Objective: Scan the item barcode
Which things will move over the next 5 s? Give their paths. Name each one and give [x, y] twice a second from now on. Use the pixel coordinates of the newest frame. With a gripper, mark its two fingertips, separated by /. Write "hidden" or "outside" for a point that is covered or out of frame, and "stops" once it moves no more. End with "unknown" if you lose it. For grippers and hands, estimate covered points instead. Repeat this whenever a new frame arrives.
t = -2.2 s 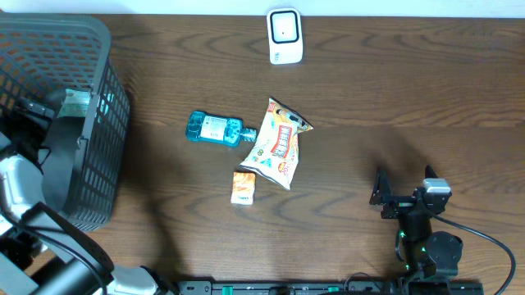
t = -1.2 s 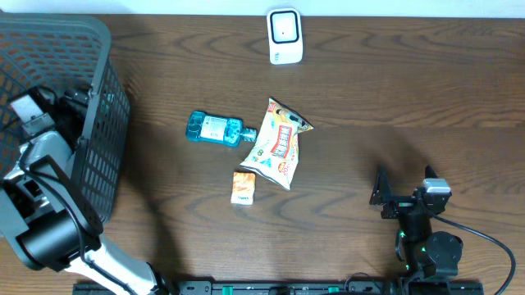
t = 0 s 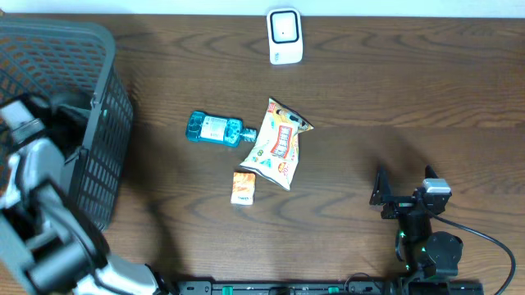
light teal wipes packet: hidden [29, 90] [136, 76] [245, 128] [309, 153] [312, 156] [315, 152] stops
robot's left gripper: [77, 121]/[78, 119] [18, 95]/[20, 92] [138, 81]/[140, 80] [260, 140]/[262, 141] [310, 155]/[312, 156] [310, 149]/[314, 151] [294, 131]/[325, 152] [261, 61]/[308, 75] [210, 33]/[266, 42] [223, 57]/[240, 94] [204, 58]/[242, 94]

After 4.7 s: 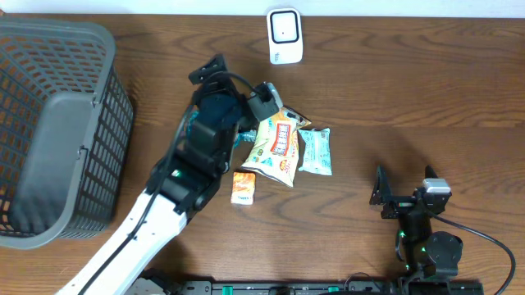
robot's left gripper: [219, 55]/[242, 92] [189, 59]/[234, 93] [91, 67]/[162, 86] [30, 105]/[120, 109] outside/[88, 158] outside/[74, 178] outside/[61, 190] outside/[21, 289] outside outside outside
robot's right gripper: [381, 166]/[424, 167] [381, 166]/[424, 167] [380, 166]/[423, 167] [353, 178]/[372, 174] [350, 183]/[358, 181] [358, 202]/[367, 176] [349, 152]/[378, 145] [290, 158]/[334, 153] [292, 136]/[332, 133] [308, 143]/[341, 142] [302, 151]/[332, 149]

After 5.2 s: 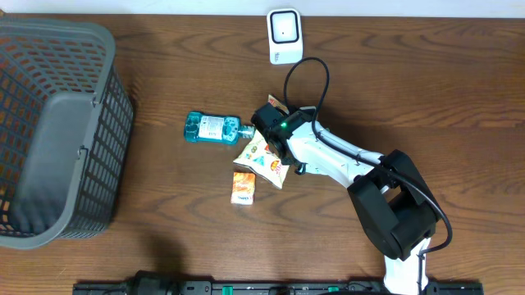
light teal wipes packet: [315, 152] [317, 152] [316, 153] [306, 153] [258, 144] [240, 148] [262, 170] [273, 184] [266, 185] [267, 188] [277, 193]
yellow snack bag: [273, 143] [269, 141] [269, 141] [266, 140] [255, 135] [249, 132] stops
blue mouthwash bottle: [217, 129] [214, 128] [214, 128] [212, 128] [202, 126] stops
robot's left gripper: outside outside outside outside outside outside outside outside outside outside/[41, 279] outside/[80, 219]
robot's right gripper: [299, 152]/[330, 150] [293, 147]/[322, 146] [300, 153]/[319, 151] [308, 157]/[308, 157] [244, 136]/[244, 136] [235, 146]/[235, 146] [247, 165]/[247, 165] [291, 200]/[291, 200] [281, 201]/[281, 201] [279, 190]/[279, 190] [298, 217]/[298, 217]

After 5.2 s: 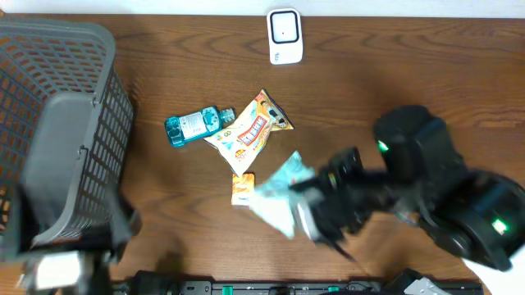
light teal wipes packet: [281, 195] [272, 142] [277, 120] [286, 106] [285, 106] [286, 102] [285, 85] [283, 68] [282, 53] [283, 46] [285, 43]
robot's left gripper: [23, 182]/[108, 173] [97, 121]/[159, 124] [94, 113]/[156, 116] [81, 181]/[151, 185] [136, 167]/[188, 184] [144, 173]/[192, 192] [147, 178]/[194, 198] [157, 211]/[196, 233] stops
robot's right gripper: [292, 188]/[292, 188] [279, 148]/[279, 148] [303, 144]/[303, 144] [296, 123]/[296, 123] [292, 118]/[292, 118] [285, 105]/[285, 105] [287, 88]/[287, 88] [284, 68]/[284, 68] [277, 45]/[277, 45] [282, 48]/[282, 48] [288, 44]/[288, 44]

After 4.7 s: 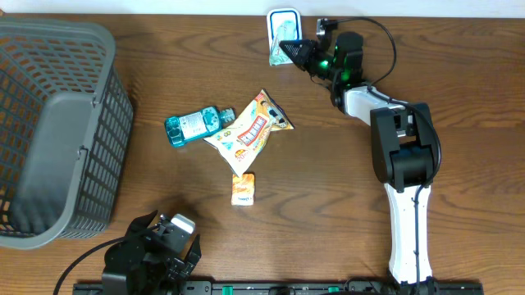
light teal wipes packet: [283, 43] [286, 43] [288, 52] [332, 66] [422, 98] [498, 132] [515, 159] [512, 168] stops
robot's right gripper: [283, 43]/[283, 43] [288, 44]/[288, 44] [289, 51]/[289, 51] [335, 68]/[335, 68] [421, 96]/[421, 96] outside outside outside [461, 56]/[487, 83] [315, 87]/[349, 101] [256, 121]/[285, 132]

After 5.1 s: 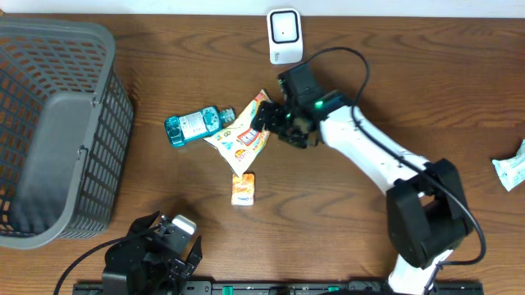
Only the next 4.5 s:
yellow snack bag: [249, 132] [250, 133] [275, 144] [320, 166] [333, 176] [333, 176] [333, 176] [334, 175] [333, 171] [284, 132]
robot's right gripper: [252, 125]/[281, 137] [250, 138]/[261, 144] [274, 151]/[274, 151] [333, 162]/[333, 162] [315, 156]/[346, 167] [305, 147]/[327, 162] [321, 148]/[341, 162] [319, 159]/[335, 169] [325, 163]/[325, 163] [267, 124]/[267, 124]

